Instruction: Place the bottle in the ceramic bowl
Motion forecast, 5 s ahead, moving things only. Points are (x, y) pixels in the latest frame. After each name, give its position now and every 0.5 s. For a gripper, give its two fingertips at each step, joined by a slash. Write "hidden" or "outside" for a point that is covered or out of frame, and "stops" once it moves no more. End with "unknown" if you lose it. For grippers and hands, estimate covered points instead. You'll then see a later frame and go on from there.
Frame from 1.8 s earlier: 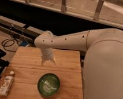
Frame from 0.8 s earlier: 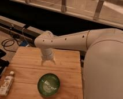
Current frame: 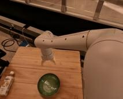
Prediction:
robot's right gripper: (43, 65)/(55, 63) (43, 65)/(55, 63) (33, 67)/(46, 64) (18, 70)/(32, 65) (19, 69)/(32, 65) (14, 71)/(28, 66) (1, 74)/(16, 69) outside/(14, 70) (1, 79)/(15, 72) outside/(12, 73) outside/(13, 73)

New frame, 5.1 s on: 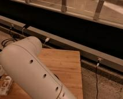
white labeled bottle: (7, 85) (7, 85) (7, 85) (6, 85) (8, 83) (15, 78) (24, 81) (28, 81) (29, 80) (32, 80) (32, 80)
robot's right gripper: outside/(12, 74) outside/(12, 76) (1, 84)/(14, 77) (5, 83)/(11, 79) (8, 80)/(9, 79) (15, 73)/(16, 72) (27, 74)/(28, 74) (28, 75)/(29, 75) (30, 72)/(31, 72) (33, 72)/(34, 72) (33, 72)/(34, 72)

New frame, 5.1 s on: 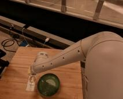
white labeled bottle: (32, 80) (30, 79) (30, 79) (30, 79) (30, 79) (31, 78) (32, 76) (34, 74) (44, 75) (52, 79) (51, 84)
robot's right gripper: (33, 72)/(34, 72) (32, 71)/(32, 71) (31, 71)/(32, 71) (31, 71)/(32, 71) (32, 71)/(33, 71) (32, 71)/(33, 71) (32, 71)/(32, 71) (35, 66)/(36, 66) (46, 64)/(47, 64) (53, 72)/(54, 71) (50, 75)/(53, 74)

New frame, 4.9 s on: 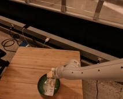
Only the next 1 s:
robot's right gripper: (51, 75)/(53, 74) (47, 75)/(56, 74) (45, 75)/(58, 74)

